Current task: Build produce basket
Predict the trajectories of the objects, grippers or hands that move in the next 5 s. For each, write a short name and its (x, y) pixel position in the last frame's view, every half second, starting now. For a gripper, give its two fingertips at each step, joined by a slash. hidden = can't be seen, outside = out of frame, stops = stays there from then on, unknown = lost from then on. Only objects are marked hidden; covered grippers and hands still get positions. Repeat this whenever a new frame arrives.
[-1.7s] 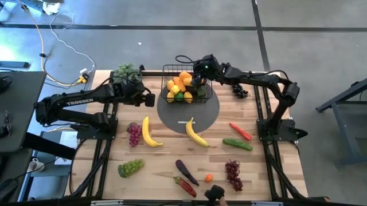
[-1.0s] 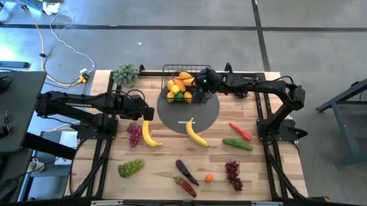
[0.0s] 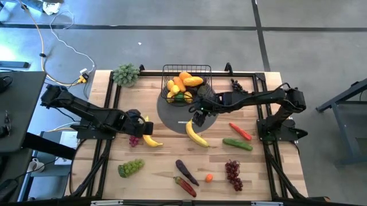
yellow banana: (149, 134) (149, 134) (149, 134) (149, 133) (151, 130) (154, 123) (157, 117) (162, 92) (164, 74) (168, 73) (171, 76)
robot's left gripper: (140, 129)/(150, 130) (142, 135)/(152, 134) (143, 138)/(154, 136) (143, 137)/(153, 135) (146, 137)/(151, 137) (150, 133)/(154, 134) (154, 120)/(158, 121) (162, 94)/(165, 95) (158, 70)/(162, 73) (164, 71)/(168, 74) (168, 75)/(171, 78)
robot's right gripper: (195, 115)/(201, 107) (196, 117)/(202, 108) (200, 116)/(205, 107) (201, 116)/(205, 107) (204, 116)/(209, 108) (203, 116)/(210, 108) (203, 114)/(210, 108) (201, 110)/(208, 104) (202, 101)/(210, 96) (200, 98)/(209, 94) (200, 97)/(209, 94)

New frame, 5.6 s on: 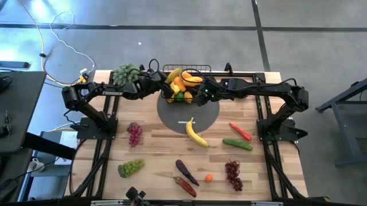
yellow banana: (195, 135) (195, 135) (195, 135) (195, 135) (195, 135) (195, 135) (195, 135) (193, 135) (185, 135) (175, 121) (172, 98)
robot's left gripper: (167, 77)/(171, 82) (166, 75)/(172, 80) (162, 67)/(168, 73) (154, 81)/(159, 88) (154, 98)/(158, 105) (154, 99)/(158, 106) (153, 99)/(157, 107) (152, 99)/(156, 106) (151, 97)/(155, 104) (149, 97)/(153, 104) (145, 92)/(150, 99)
robot's right gripper: (200, 98)/(209, 94) (199, 100)/(208, 97) (193, 108)/(200, 103) (191, 122)/(197, 115) (191, 137)/(197, 130) (192, 142)/(199, 135) (196, 141)/(200, 137) (196, 142)/(198, 140) (183, 142)/(186, 140) (173, 130)/(175, 129) (170, 98)/(172, 98)

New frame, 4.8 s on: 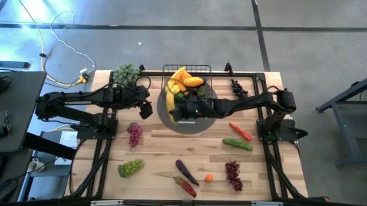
yellow banana: (171, 104) (174, 90) (177, 76) (176, 77) (170, 82) stops
robot's left gripper: (146, 94)/(151, 102) (143, 88)/(148, 95) (142, 86)/(148, 93) (142, 86)/(148, 93) (143, 85)/(149, 92) (143, 86)/(149, 92) (146, 94)/(151, 100) (143, 106)/(147, 113) (138, 117)/(142, 124) (137, 124)/(140, 132) (137, 126)/(140, 134)
robot's right gripper: (170, 112)/(172, 111) (174, 82)/(177, 82) (174, 78)/(176, 78) (173, 83)/(176, 82) (173, 81)/(178, 80) (173, 79)/(179, 78) (180, 81)/(186, 79) (188, 93)/(194, 90) (192, 110)/(199, 107) (195, 130)/(202, 128) (214, 143)/(221, 138)

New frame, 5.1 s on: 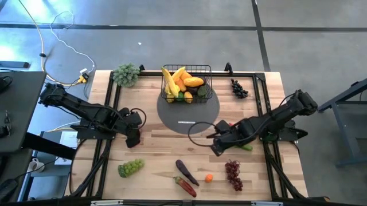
green cucumber: (237, 144) (237, 144) (237, 144) (240, 145) (237, 145) (222, 135) (206, 114) (200, 95) (203, 86) stops
robot's left gripper: (137, 126)/(140, 134) (137, 126)/(140, 134) (137, 126)/(140, 134) (138, 126)/(141, 134) (139, 122)/(142, 130) (139, 118)/(144, 125) (141, 115)/(146, 122) (141, 113)/(147, 119) (142, 110)/(148, 115) (143, 107)/(150, 111) (144, 107)/(150, 111)
robot's right gripper: (217, 144)/(224, 138) (229, 142)/(235, 134) (232, 144)/(237, 137) (232, 145)/(236, 138) (232, 143)/(234, 141) (215, 134)/(217, 133) (202, 111)/(203, 110) (198, 87)/(199, 86) (204, 73)/(206, 73) (203, 79)/(204, 79) (204, 77)/(208, 76)

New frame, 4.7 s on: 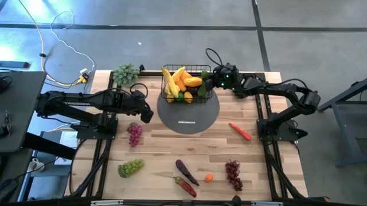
robot's left gripper: (144, 107)/(150, 111) (144, 107)/(150, 111) (144, 107)/(150, 111) (150, 111)/(155, 118) (164, 115)/(164, 125) (174, 132)/(170, 143) (184, 142)/(178, 152) (183, 154)/(177, 163) (183, 160)/(176, 168) stops
robot's right gripper: (203, 79)/(206, 78) (204, 76)/(209, 75) (208, 75)/(214, 73) (214, 86)/(220, 84) (210, 96)/(215, 95) (208, 102)/(213, 101) (210, 103)/(215, 101) (210, 105)/(216, 103) stops

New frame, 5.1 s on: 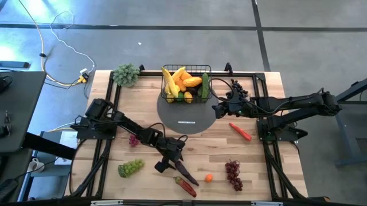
purple eggplant: (186, 172) (187, 170) (188, 157) (193, 135) (193, 109) (193, 82) (196, 79) (198, 76) (197, 77) (196, 79) (195, 80)
robot's left gripper: (182, 162)/(176, 170) (180, 163)/(178, 166) (181, 151)/(179, 154) (184, 130)/(183, 134) (188, 107)/(189, 110) (185, 88)/(187, 90) (185, 83)/(187, 83) (190, 83)/(192, 84) (189, 82)/(192, 84) (188, 84)/(191, 86) (187, 85)/(192, 88)
robot's right gripper: (212, 106)/(218, 104) (212, 107)/(218, 105) (212, 107)/(218, 105) (215, 102)/(221, 100) (219, 93)/(225, 92) (224, 85)/(231, 83) (227, 82)/(234, 80) (226, 82)/(234, 81) (226, 82)/(234, 81) (226, 83)/(233, 81) (226, 88)/(233, 87)

